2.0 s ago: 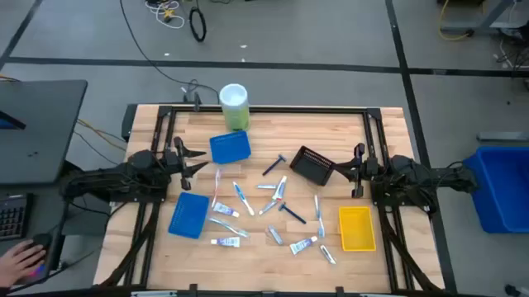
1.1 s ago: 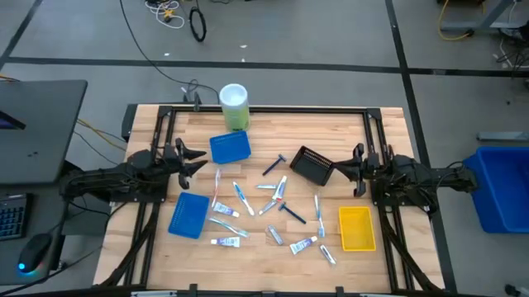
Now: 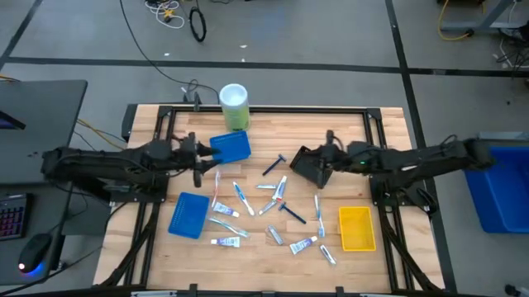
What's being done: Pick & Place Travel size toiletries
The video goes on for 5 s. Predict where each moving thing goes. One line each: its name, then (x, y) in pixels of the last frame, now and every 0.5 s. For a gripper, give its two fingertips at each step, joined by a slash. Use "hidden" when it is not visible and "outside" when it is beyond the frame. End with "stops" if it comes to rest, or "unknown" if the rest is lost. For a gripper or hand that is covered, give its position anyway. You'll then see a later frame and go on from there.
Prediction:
red and white toothbrush: (216, 188) (216, 188) (216, 188) (216, 188) (216, 188) (220, 184) (229, 172) (230, 145) (232, 145) stops
robot's left gripper: (222, 152)/(224, 160) (226, 166)/(228, 173) (224, 170)/(227, 177) (214, 177)/(219, 181) (214, 182)/(220, 186) (220, 184)/(221, 185) (238, 167)/(239, 167) (238, 140)/(238, 140) (239, 140)/(240, 142) (238, 139)/(241, 143) (244, 148)/(246, 153)
robot's right gripper: (296, 156)/(297, 155) (280, 158)/(280, 157) stops

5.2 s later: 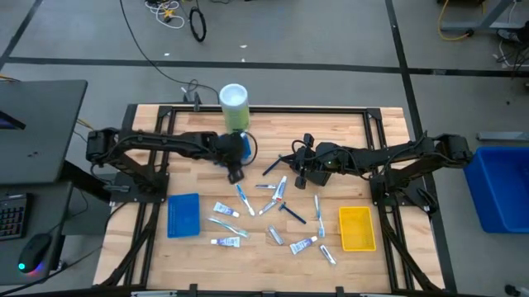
robot's left gripper: (240, 162)/(242, 167) (218, 156)/(220, 162) (215, 146)/(218, 152) (227, 145)/(229, 151) (229, 140)/(231, 146) (229, 132)/(232, 139) stops
robot's right gripper: (281, 160)/(281, 159) (279, 158)/(280, 157) (277, 155)/(278, 153) (273, 158)/(273, 156) (257, 163)/(257, 158) (269, 169)/(270, 161) (273, 170)/(272, 161) (274, 168)/(274, 164) (269, 156)/(269, 155) (275, 164)/(276, 158) (275, 165)/(276, 161)

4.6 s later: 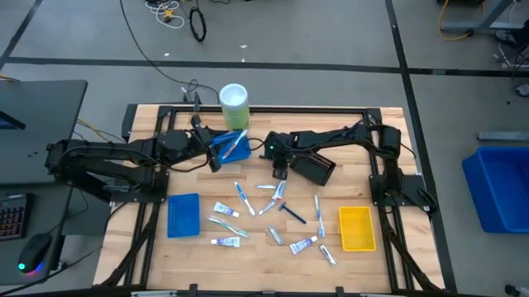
dark blue razor: (272, 158) (271, 160) hidden hidden hidden hidden hidden (314, 172) stops
robot's right gripper: (274, 165)/(276, 158) (275, 165)/(276, 162) (271, 158)/(271, 157) (300, 161)/(301, 160) (314, 172)/(315, 170) (306, 176)/(309, 172) (287, 193)/(288, 188) (302, 236)/(303, 230) (305, 248)/(305, 241) (303, 249)/(301, 239) (307, 250)/(304, 238)

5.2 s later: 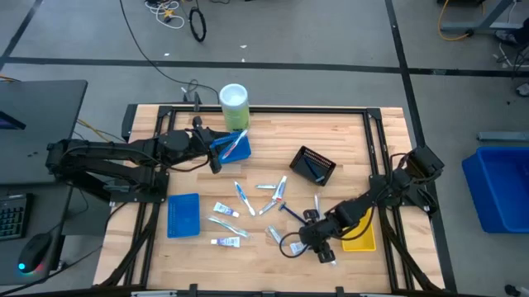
toothpaste tube with purple label: (303, 245) (303, 244) (294, 243) (316, 238) (337, 233) (355, 229) hidden (357, 231) stops
robot's left gripper: (230, 134)/(233, 140) (230, 134)/(233, 140) (230, 134)/(233, 140) (230, 134)/(233, 140) (230, 134)/(233, 140) (230, 134)/(233, 140) (231, 134)/(233, 140) (233, 138)/(235, 144) (235, 144)/(237, 149) (264, 170)/(264, 176) (269, 184)/(269, 190)
robot's right gripper: (309, 249)/(306, 238) (308, 244)/(306, 238) (299, 246)/(297, 241) (332, 233)/(334, 228) (360, 236)/(365, 233) (360, 233)/(367, 231) (356, 242)/(363, 238) (320, 196)/(324, 190) (306, 158)/(312, 152) (282, 170)/(285, 162) (281, 167)/(284, 158)

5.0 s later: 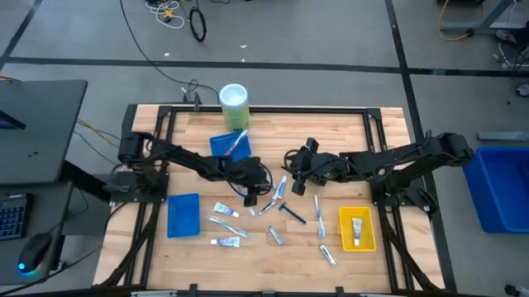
small silver tube: (266, 186) (266, 186) (264, 186) hidden hidden hidden hidden hidden hidden (184, 218) (184, 218)
blue and white toothbrush: (244, 199) (244, 199) (244, 199) (244, 199) (244, 199) (244, 199) (244, 199) (244, 199) (244, 199) (244, 199) (240, 185)
robot's left gripper: (269, 184)/(269, 190) (266, 183)/(266, 188) (265, 184)/(265, 185) (253, 172)/(253, 173) (201, 190)/(202, 191) (180, 210)/(181, 211) (179, 209)/(184, 213) (203, 189)/(206, 194) (245, 198)/(245, 205) (249, 201)/(245, 210) (246, 202)/(246, 203)
robot's right gripper: (281, 167)/(284, 158) (281, 167)/(284, 159) (281, 167)/(284, 158) (282, 167)/(284, 159) (282, 141)/(288, 135) (282, 130)/(288, 124) (272, 140)/(276, 131) (265, 151)/(270, 138) (275, 167)/(281, 154) (285, 171)/(291, 161) (286, 171)/(291, 161)

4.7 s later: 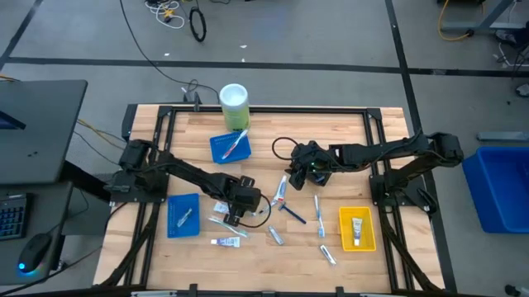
blue and white toothbrush: (244, 199) (238, 176) (234, 159) (233, 146) (237, 144) stops
robot's left gripper: (247, 203)/(244, 211) (247, 190)/(247, 190) (247, 135)/(248, 135) (239, 138)/(240, 139) (238, 138)/(242, 142) (250, 145)/(253, 150) (252, 150)/(254, 154) stops
robot's right gripper: (285, 171)/(291, 161) (286, 170)/(291, 161) (285, 170)/(290, 161) (283, 169)/(289, 160) (283, 168)/(288, 160) (277, 172)/(281, 162) (280, 209)/(282, 199) (292, 217)/(295, 208) (291, 220)/(294, 211) (290, 210)/(291, 209) (305, 187)/(305, 186)

